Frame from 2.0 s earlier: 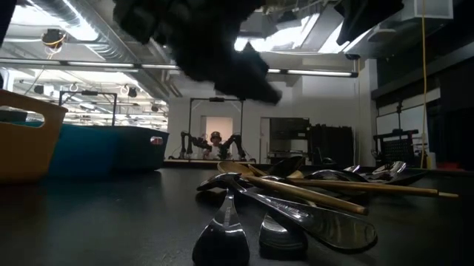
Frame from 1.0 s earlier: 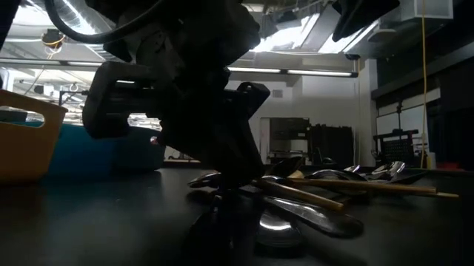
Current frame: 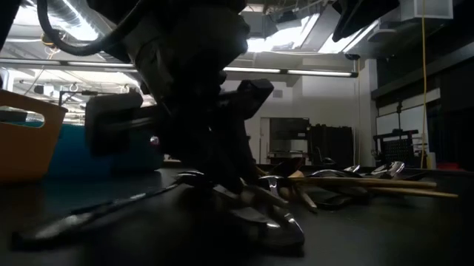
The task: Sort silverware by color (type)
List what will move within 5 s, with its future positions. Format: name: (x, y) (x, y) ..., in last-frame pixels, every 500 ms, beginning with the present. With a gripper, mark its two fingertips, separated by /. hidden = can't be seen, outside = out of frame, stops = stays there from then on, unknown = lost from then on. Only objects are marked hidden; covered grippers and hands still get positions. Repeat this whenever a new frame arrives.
wooden spoon: (247, 190) (253, 189) (259, 189) (265, 188) (235, 136) (205, 83) (181, 41) hidden hidden hidden hidden
wide-handled metal spoon: (227, 199) (222, 199) (217, 200) (212, 201) stops
metal fork: (104, 209) (98, 209) (92, 208) (86, 208) stops
long metal spoon: (278, 211) (303, 206) (327, 201) (352, 196) (347, 196) (343, 197) stops
left gripper: (237, 193)/(256, 183) (236, 193)/(252, 185) (235, 193)/(247, 186) (234, 193)/(243, 188) (213, 140)/(220, 135) (192, 86)/(198, 83) (166, 50)/(171, 47) (123, 82)/(128, 79) (79, 114)/(85, 111) (52, 138)/(58, 135) (51, 139)/(58, 136)
right gripper: (333, 41)/(343, 38) (333, 41)/(343, 38) (333, 41)/(343, 38) (333, 41)/(343, 38) (332, 42)/(342, 39) (331, 42)/(340, 39) (329, 43)/(339, 40) (326, 48)/(336, 45) (323, 53)/(333, 50) (321, 56)/(332, 52) (321, 56)/(332, 52)

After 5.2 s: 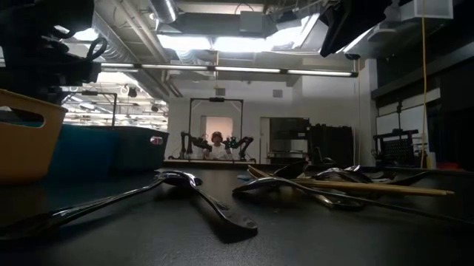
slender silver spoon: (335, 176) (335, 176) (335, 176) (335, 176) (335, 176) (335, 176) (335, 176) (335, 176) (334, 175) (329, 154) (306, 127)
wooden fork: (345, 185) (345, 185) (345, 185) (345, 185) (345, 185) (345, 185) (345, 185) (345, 185) (329, 185) (324, 185) (324, 185)
wooden fork: (353, 185) (353, 185) (353, 185) (353, 185) (353, 185) (353, 185) (353, 185) (353, 185) (335, 184) (331, 183) (331, 183)
left gripper: (50, 139)/(58, 136) (47, 140)/(61, 135) (55, 129)/(66, 125) (78, 107)/(86, 105) (97, 98)/(104, 95) (99, 98)/(105, 95) (101, 98)/(107, 95) (103, 97)/(108, 94) (107, 96)/(112, 93) (114, 93)/(120, 89) (132, 79)/(138, 75)
right gripper: (321, 56)/(332, 52) (322, 56)/(332, 52) (322, 52)/(332, 49) (318, 68)/(330, 65) (315, 125)/(334, 123) (318, 169)/(341, 169) (319, 178)/(339, 178) (323, 179)/(335, 179) (327, 178)/(335, 178) (328, 156)/(334, 156) (305, 130)/(311, 131)

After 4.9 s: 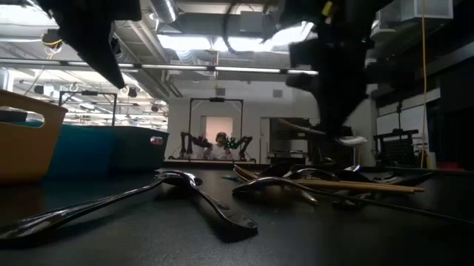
slender silver spoon: (326, 134) (282, 115) (266, 105) (249, 94) (245, 91) (245, 91) (245, 91) (244, 92) (244, 93) (208, 85) (148, 77)
left gripper: (119, 89)/(125, 86) (153, 69)/(159, 62) (174, 63)/(182, 52) (196, 58)/(204, 43) (206, 60)/(214, 46) (211, 66)/(218, 53) (214, 70)/(221, 59) (214, 70)/(219, 61) (213, 70)/(216, 64) (181, 60)/(184, 54) (126, 54)/(130, 50)
right gripper: (328, 137)/(334, 137) (278, 118)/(283, 120) (261, 106)/(265, 109) (243, 93)/(246, 97) (238, 90)/(241, 94) (238, 90)/(241, 94) (238, 90)/(241, 94) (237, 90)/(241, 94) (237, 90)/(241, 95) (258, 78)/(263, 81) (295, 95)/(304, 99)

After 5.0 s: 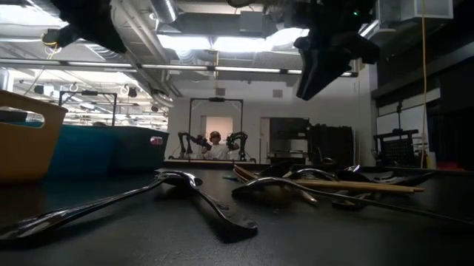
slender silver spoon: (144, 76) (106, 102) (95, 122) (93, 124) (93, 125) hidden hidden hidden hidden hidden hidden
left gripper: (122, 54)/(127, 50) (95, 86)/(99, 81) (86, 111)/(91, 106) (83, 115)/(88, 111) (81, 116)/(87, 112) (80, 116)/(88, 112) (79, 115)/(89, 112) (83, 113)/(93, 110) (111, 94)/(119, 89) (162, 46)/(169, 37) (200, 30)/(208, 24)
right gripper: (297, 96)/(307, 100) (293, 93)/(302, 98) (287, 90)/(297, 95) (284, 88)/(293, 93) (284, 88)/(293, 93) (284, 88)/(293, 93) (284, 88)/(293, 93) (284, 88)/(293, 93) (285, 89)/(295, 92) (290, 87)/(300, 90) (317, 76)/(327, 78)

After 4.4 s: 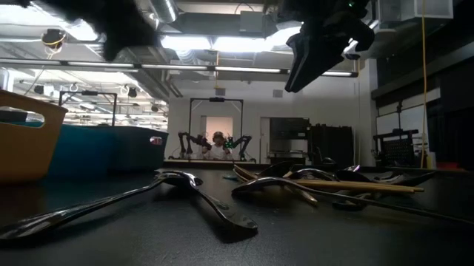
wide-handled metal spoon: (210, 201) (210, 201) (210, 201) (210, 201) (210, 201) (210, 201) (210, 201) (205, 199) (219, 189) (237, 154) (244, 46)
left gripper: (154, 49)/(161, 39) (193, 33)/(200, 27) (231, 18)/(239, 14) (237, 48)/(246, 43) (199, 98)/(216, 97) (209, 133)/(228, 130) (184, 177)/(207, 174) (175, 191)/(195, 190) (187, 190)/(197, 189) (214, 155)/(222, 152) (237, 56)/(244, 52)
right gripper: (285, 89)/(295, 92) (311, 78)/(321, 80) (338, 67)/(348, 68) (347, 59)/(355, 61) (346, 57)/(353, 59) (345, 55)/(352, 59) (344, 54)/(351, 58) (343, 53)/(351, 58) (341, 52)/(350, 55) stops

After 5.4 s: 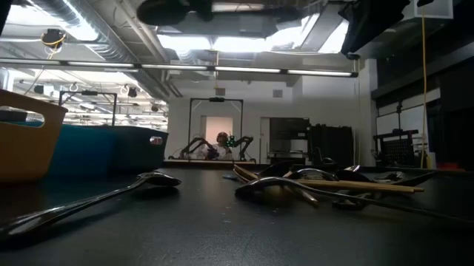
wide-handled metal spoon: (216, 13) (154, 19) (68, 40) (28, 87) (13, 111) hidden hidden hidden hidden hidden hidden
left gripper: (205, 21)/(211, 18) (135, 18)/(141, 16) (36, 33)/(43, 31) outside outside outside outside outside outside outside outside
right gripper: (341, 52)/(350, 54) (341, 52)/(350, 54) (341, 52)/(349, 54) (341, 52)/(349, 54) (341, 52)/(349, 54) (341, 52)/(349, 54) (341, 52)/(349, 54) (341, 52)/(349, 54) (340, 85)/(349, 87) (328, 96)/(337, 98) (316, 123)/(326, 127)

